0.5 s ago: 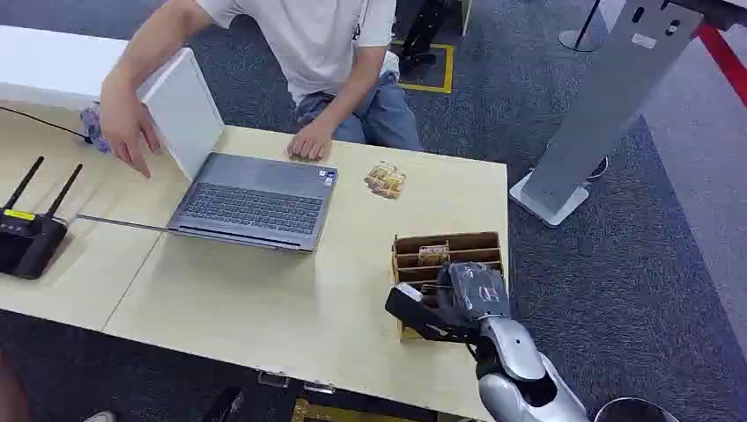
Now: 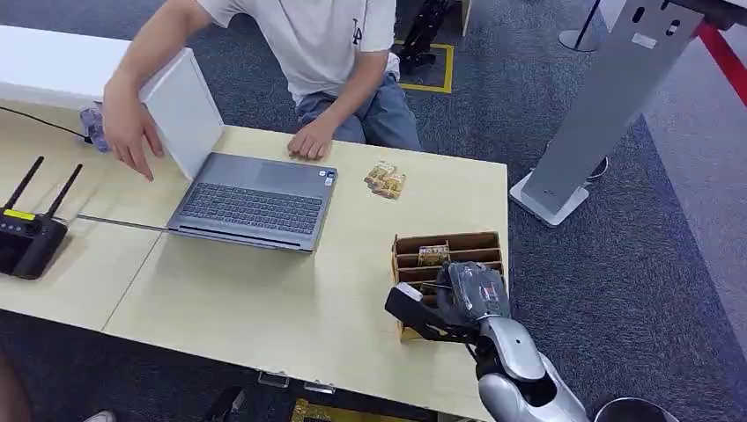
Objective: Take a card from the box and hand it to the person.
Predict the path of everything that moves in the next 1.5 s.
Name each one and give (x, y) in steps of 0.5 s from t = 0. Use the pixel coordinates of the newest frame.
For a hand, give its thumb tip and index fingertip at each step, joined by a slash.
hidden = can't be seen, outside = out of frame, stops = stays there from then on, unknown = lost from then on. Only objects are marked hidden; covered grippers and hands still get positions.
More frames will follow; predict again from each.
yellow printed card: hidden hidden (466, 247) (468, 216)
five-fingered robot hand: (445, 291)/(441, 283) (446, 290)/(442, 281) (468, 260)/(467, 251) (480, 228)/(480, 218)
human hand on the right: (289, 146)/(291, 155) (324, 147)/(330, 155) (392, 181)/(412, 192) (420, 205)/(462, 199)

